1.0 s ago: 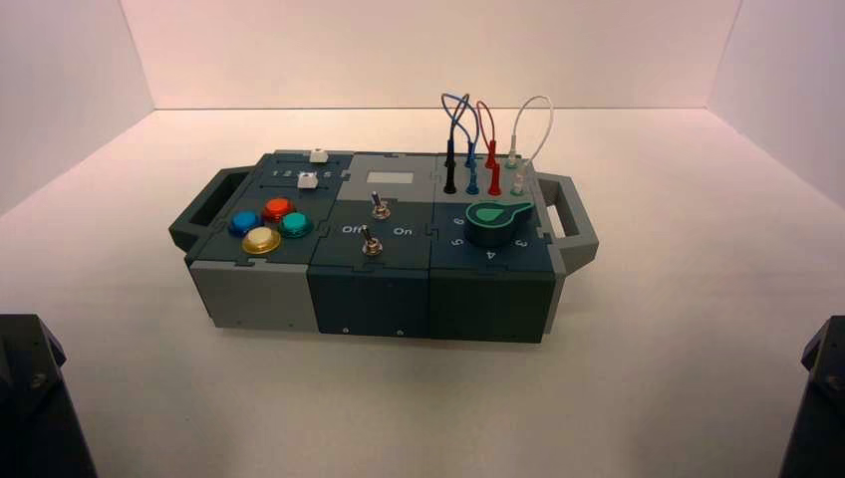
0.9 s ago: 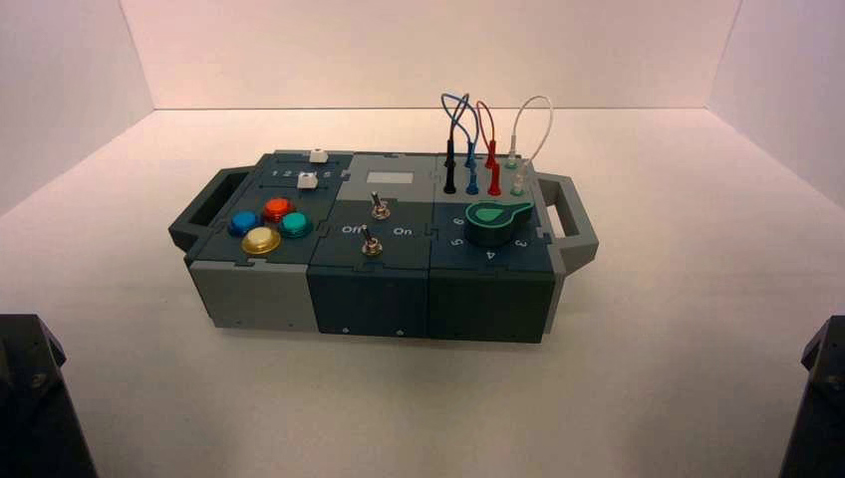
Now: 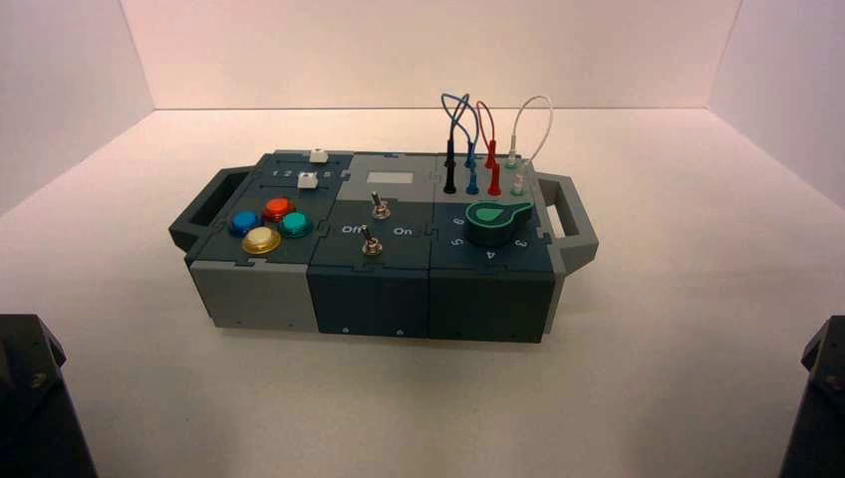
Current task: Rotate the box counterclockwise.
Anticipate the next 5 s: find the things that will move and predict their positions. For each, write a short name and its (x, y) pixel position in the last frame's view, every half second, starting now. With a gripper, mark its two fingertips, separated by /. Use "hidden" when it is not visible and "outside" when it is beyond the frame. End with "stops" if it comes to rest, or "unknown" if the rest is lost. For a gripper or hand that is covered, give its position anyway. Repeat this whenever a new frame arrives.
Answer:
control box with buttons and wires: (383, 243) (383, 243) (383, 243) (383, 243) (383, 243) (383, 243) (383, 243) (383, 242) (382, 238) (379, 232) (377, 225)
robot's left gripper: outside outside outside (263, 26)/(264, 26) (300, 92)/(300, 92) (316, 125)/(316, 125) (318, 130)/(319, 130) (319, 138)/(320, 138) (328, 158)/(329, 158) (324, 163)/(324, 163) (328, 165)/(328, 165)
robot's right gripper: outside outside outside (563, 117)/(564, 117) (514, 224)/(514, 224) (514, 269)/(515, 269) (488, 302)/(489, 302) (486, 329)/(487, 329) (503, 311)/(503, 311) (524, 276)/(524, 276) (531, 238)/(532, 238)

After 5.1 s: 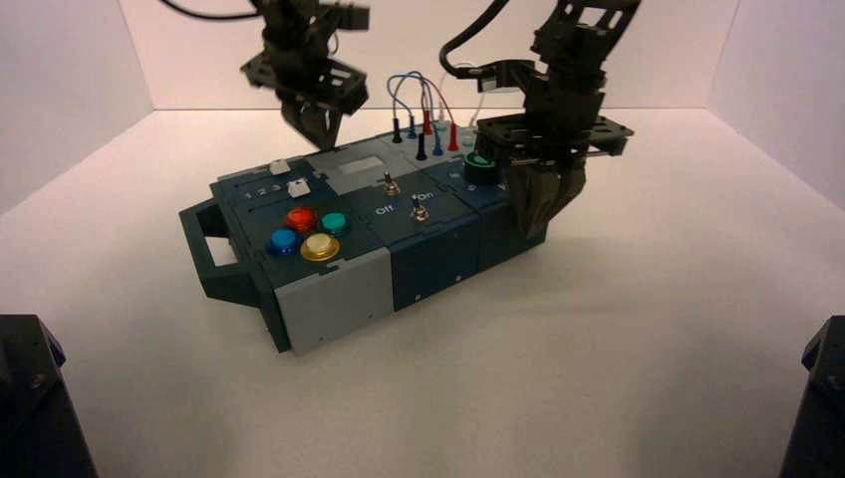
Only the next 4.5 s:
control box with buttons and wires: (376, 223) (370, 214) (366, 206) (366, 206) (362, 203) (368, 202) (375, 201) (379, 201) stops
robot's left gripper: (336, 157)/(337, 157) (361, 164)/(361, 164) (357, 124)/(357, 124) (277, 63)/(277, 63) (262, 157)/(263, 157) (274, 175)/(274, 175) (295, 186)/(296, 186) (291, 186)/(292, 186) (279, 101)/(279, 101) outside
robot's right gripper: (526, 233)/(526, 233) (505, 192)/(505, 192) (504, 193)/(504, 193) (503, 198)/(504, 198) (498, 198)/(499, 198) (501, 194)/(502, 194) (503, 179)/(503, 179) (506, 166)/(507, 166) (529, 97)/(529, 97) (562, 33)/(563, 33)

